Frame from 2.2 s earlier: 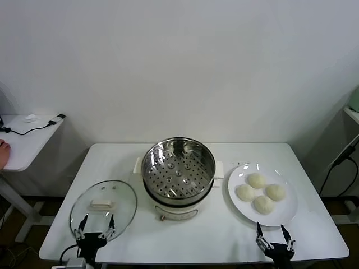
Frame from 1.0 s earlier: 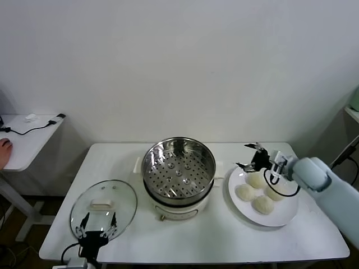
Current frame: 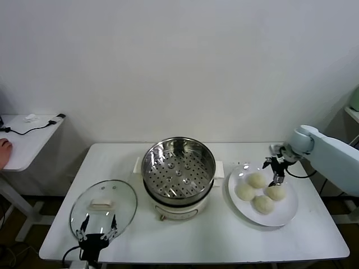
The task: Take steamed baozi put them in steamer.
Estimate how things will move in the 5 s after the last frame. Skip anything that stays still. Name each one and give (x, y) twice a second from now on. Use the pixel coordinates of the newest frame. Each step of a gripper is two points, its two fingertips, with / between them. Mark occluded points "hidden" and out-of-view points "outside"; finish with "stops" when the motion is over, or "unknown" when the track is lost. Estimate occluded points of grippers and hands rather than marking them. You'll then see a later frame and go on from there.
white baozi: (256, 180) (256, 180) (255, 175) (240, 158) (197, 142) (176, 156) (178, 158) stops
robot's left gripper: (88, 216)/(113, 215) (91, 216)/(116, 215) (93, 216)/(118, 216) (96, 216)/(121, 216) (98, 217)/(123, 218) (100, 219)/(125, 219) (101, 219)/(126, 220) (101, 219)/(126, 220) (104, 220)/(129, 221) (100, 217)/(125, 217) (99, 218)/(124, 218)
robot's right gripper: (264, 169)/(268, 187) (259, 170)/(261, 187) (259, 172)/(260, 183) (237, 135)/(241, 146) (182, 141)/(193, 150) (172, 152)/(185, 156) (175, 152)/(188, 156) (172, 149)/(191, 155) (190, 130)/(208, 143) (242, 140)/(252, 160) (255, 172)/(260, 192)

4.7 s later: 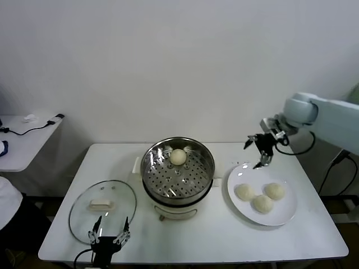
white baozi: (246, 192) (246, 192) (246, 192) (245, 192) (246, 182) (220, 145) (182, 144) (164, 162) (161, 171) stops
robot's left gripper: (100, 217)/(126, 217) (100, 219)/(125, 219) (100, 218)/(125, 219) (100, 218)/(125, 218) (102, 217)/(127, 217) (106, 215)/(131, 216) (105, 215)/(130, 216) (107, 216)/(132, 217) (109, 216)/(134, 216) (110, 216)/(134, 216) (107, 213)/(132, 213)
robot's right gripper: (250, 157)/(256, 177) (256, 178)/(260, 197) (251, 182)/(253, 201) (248, 185)/(250, 197) (249, 173)/(250, 184) (220, 128)/(220, 140) (177, 139)/(177, 152) (166, 160)/(166, 173) (165, 163)/(165, 178) (176, 145)/(178, 166) (242, 149)/(248, 170)

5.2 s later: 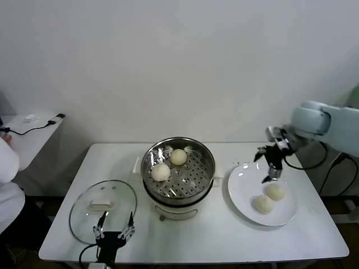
white baozi: (264, 205) (264, 205) (264, 203) (264, 201) (255, 182) (228, 160) (192, 173) (180, 188) (178, 191) stops
robot's right gripper: (259, 164)/(265, 185) (270, 187)/(275, 208) (269, 191)/(273, 212) (267, 195)/(269, 211) (260, 176)/(265, 192) (214, 136)/(225, 151) (181, 163)/(198, 171) (171, 184)/(189, 189) (166, 183)/(189, 189) (200, 147)/(220, 160) (261, 152)/(272, 171)

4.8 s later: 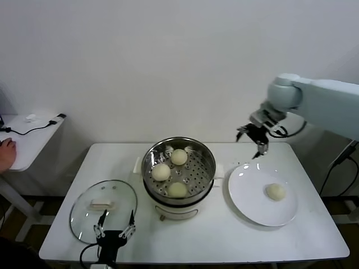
white baozi: (275, 192) (275, 192) (275, 192) (275, 192) (273, 184) (236, 146) (211, 157) (196, 167) (196, 171) stops
robot's left gripper: (106, 210)/(131, 211) (104, 212)/(129, 213) (105, 215)/(130, 215) (106, 216)/(131, 216) (107, 216)/(132, 217) (107, 214)/(132, 215) (104, 212)/(129, 212) (104, 211)/(130, 211) (104, 211)/(129, 212) (102, 208)/(128, 208) (96, 199)/(122, 199)
robot's right gripper: (241, 142)/(256, 160) (274, 167)/(281, 186) (281, 180)/(285, 199) (279, 183)/(281, 198) (275, 177)/(278, 191) (238, 139)/(240, 154) (201, 147)/(205, 163) (200, 160)/(203, 175) (196, 158)/(201, 177) (194, 129)/(193, 149) (236, 98)/(222, 112)

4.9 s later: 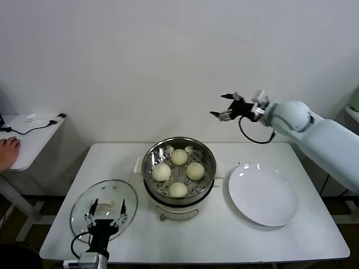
glass lid with white handle: (103, 212) (103, 212) (103, 212) (103, 212) (103, 212) (103, 212) (103, 212) (100, 208) (94, 187) (100, 164) (136, 161)
robot's left gripper: (97, 201)/(123, 201) (90, 193)/(116, 195) (76, 193)/(102, 197) (79, 202)/(95, 210) (89, 200)/(99, 211) (91, 191)/(98, 203) (94, 194)/(97, 201) (93, 195)/(94, 197) (81, 174)/(82, 175) (84, 147)/(85, 148) (121, 143)/(122, 144)
robot's right gripper: (224, 97)/(212, 113) (270, 120)/(251, 128) (288, 179)/(267, 182) (287, 200)/(266, 201) (289, 207)/(268, 207) (290, 210)/(268, 210) (289, 211)/(267, 211) (288, 212)/(267, 211) (291, 213)/(268, 213) (289, 214)/(267, 214) (288, 212)/(266, 212)

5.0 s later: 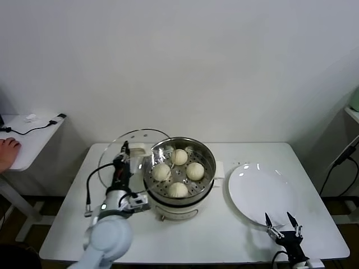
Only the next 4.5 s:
glass lid with white handle: (136, 161) (167, 163) (179, 165) (181, 167) stops
robot's left gripper: (121, 143)/(122, 144) (153, 144)/(154, 145) (169, 145)/(169, 146) (172, 149)/(172, 151) (169, 150)/(170, 151) (170, 149)/(171, 155) (167, 145)/(176, 161) (129, 150)/(154, 159) (91, 179)/(117, 180) (86, 199)/(110, 199)
robot's right gripper: (288, 212)/(266, 212) (292, 213)/(269, 213) (293, 214)/(271, 213) (294, 213)/(272, 213) (293, 214)/(271, 213) (292, 213)/(270, 213) (292, 211)/(269, 211) (293, 206)/(270, 205) (293, 207)/(271, 204) (290, 208)/(268, 206)

